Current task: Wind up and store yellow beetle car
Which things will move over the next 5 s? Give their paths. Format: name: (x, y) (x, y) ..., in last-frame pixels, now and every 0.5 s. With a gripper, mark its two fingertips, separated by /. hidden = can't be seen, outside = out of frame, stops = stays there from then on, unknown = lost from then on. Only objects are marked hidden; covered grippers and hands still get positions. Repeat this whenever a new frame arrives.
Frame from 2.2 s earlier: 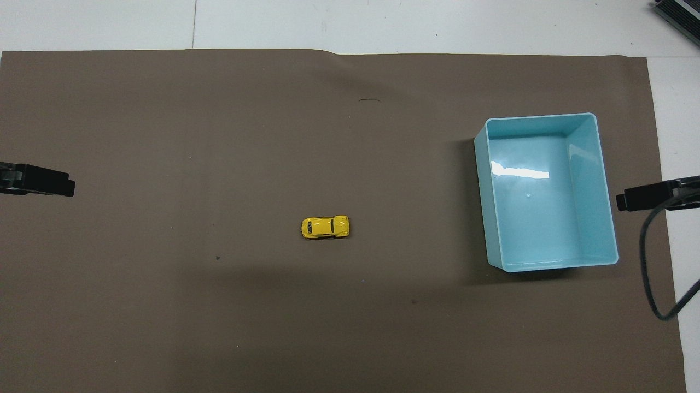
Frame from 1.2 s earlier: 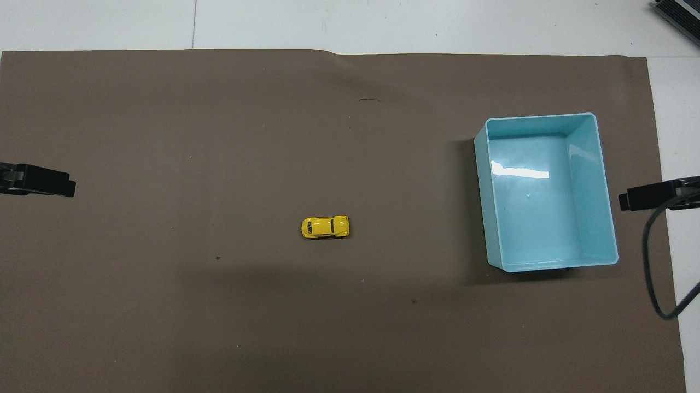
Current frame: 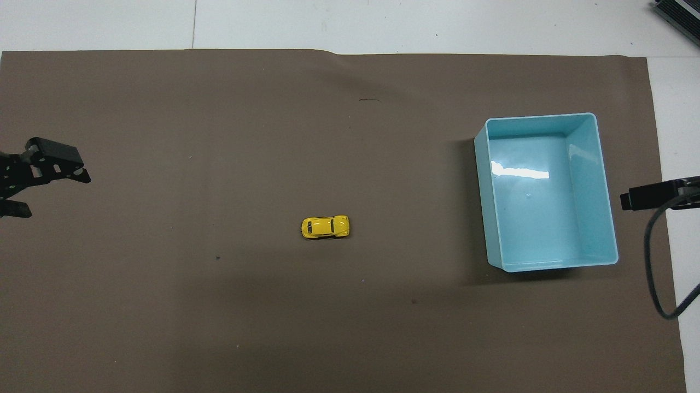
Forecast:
robot's left gripper: (82, 176)/(26, 209) (97, 168)/(62, 220) (150, 154)/(135, 207) (180, 151)/(173, 202) (235, 158)/(235, 204) (293, 180)/(295, 221) (313, 198)/(317, 238) (327, 207)/(333, 244) (327, 217)/(330, 236) (328, 218)/(329, 235) (320, 216)/(321, 234)

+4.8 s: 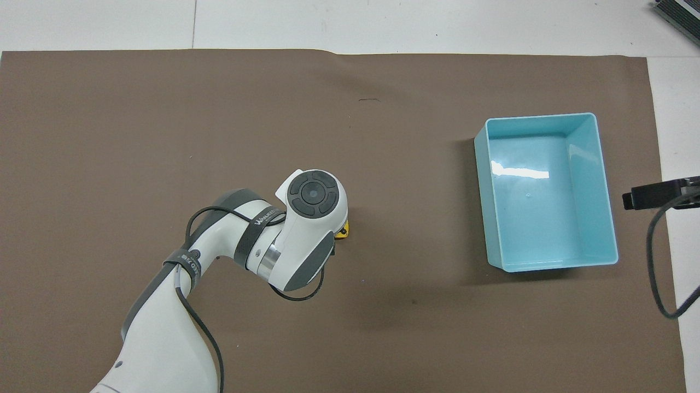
yellow beetle toy car: (325, 228) (307, 225) (292, 224) (295, 222) (351, 215) (426, 205) (452, 202) stops
robot's left gripper: (327, 218)/(328, 235) (304, 214)/(306, 231) (286, 212)/(289, 229) (276, 202)/(280, 231) (274, 199)/(278, 241) (273, 186)/(275, 228) (268, 163)/(265, 209) (240, 144)/(230, 194) (223, 142)/(196, 189) (190, 138)/(147, 172) (137, 153)/(83, 174)
robot's right gripper: (692, 196)/(630, 201) (692, 196)/(630, 201) (692, 196)/(630, 201) (693, 196)/(630, 201) (693, 196)/(631, 201) (693, 195)/(630, 200) (698, 189)/(635, 193) (685, 187)/(623, 196) (651, 180)/(595, 209) (628, 178)/(580, 222) (583, 183)/(556, 243)

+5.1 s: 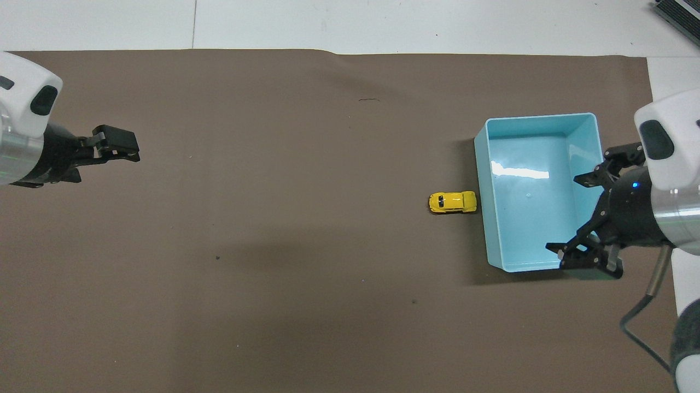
robot's left gripper: (130, 156)/(75, 174) (88, 169)/(28, 175) (57, 175)/outside (61, 182)/outside (63, 191)/outside stops
robot's right gripper: (580, 185)/(555, 246) (561, 188)/(556, 252) (534, 190)/(537, 251) (510, 182)/(518, 237) (500, 184)/(508, 237) (487, 189)/(494, 237) (478, 189)/(484, 235) (476, 186)/(481, 229) (464, 182)/(468, 223) (459, 183)/(462, 222) (451, 186)/(455, 224)

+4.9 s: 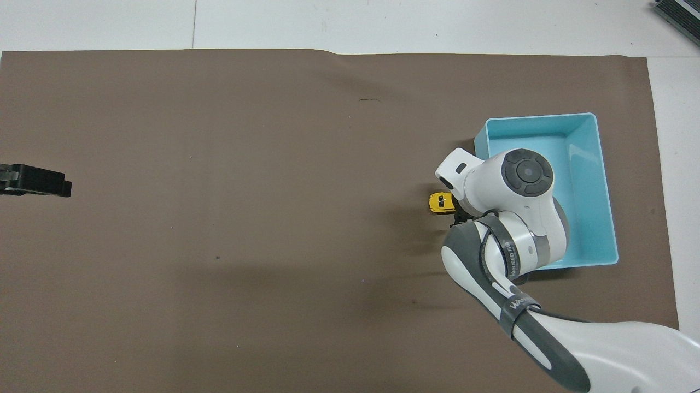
yellow beetle toy car: (452, 202) (452, 202) (454, 206) (448, 196) (448, 190) (454, 186) (475, 185) (509, 181) (528, 182) (538, 190) (541, 196)
robot's right gripper: (451, 186)/(455, 224) (451, 189)/(454, 225) (451, 198)/(453, 215) (445, 187)/(447, 205) (443, 181)/(446, 200) (450, 176)/(453, 196) (466, 177)/(468, 197) (505, 171)/(510, 192) (526, 171)/(531, 192) (535, 181)/(540, 200) (539, 187)/(543, 206)

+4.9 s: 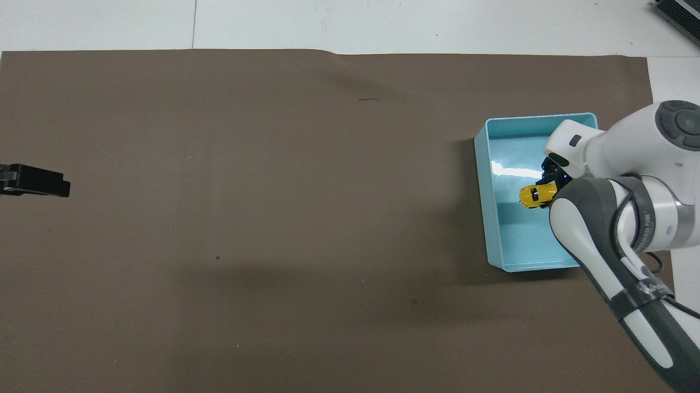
yellow beetle toy car: (544, 194) (536, 200) (534, 204) (534, 204) (532, 204) stops
robot's right gripper: (541, 184)/(546, 204) (533, 191)/(537, 209) (531, 195)/(535, 213) (530, 196)/(535, 213) (528, 195)/(533, 213) (527, 196)/(531, 214) (526, 187)/(535, 222) (526, 185)/(536, 222) (528, 180)/(538, 217) (534, 172)/(545, 211) (536, 162)/(547, 202)

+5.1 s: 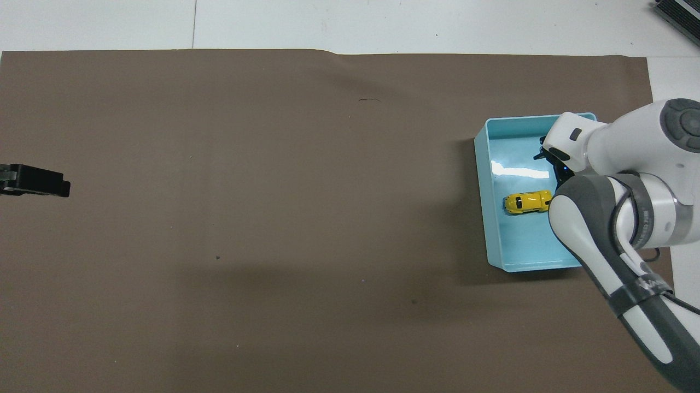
robot's right gripper: (539, 159)/(550, 200) (556, 150)/(567, 194) (558, 143)/(566, 189) (570, 137)/(577, 187) (588, 130)/(593, 183) (599, 137)/(590, 190) (629, 137)/(598, 185) (643, 147)/(596, 180) (662, 167)/(603, 179) (660, 179)/(600, 184) (667, 178)/(607, 182)

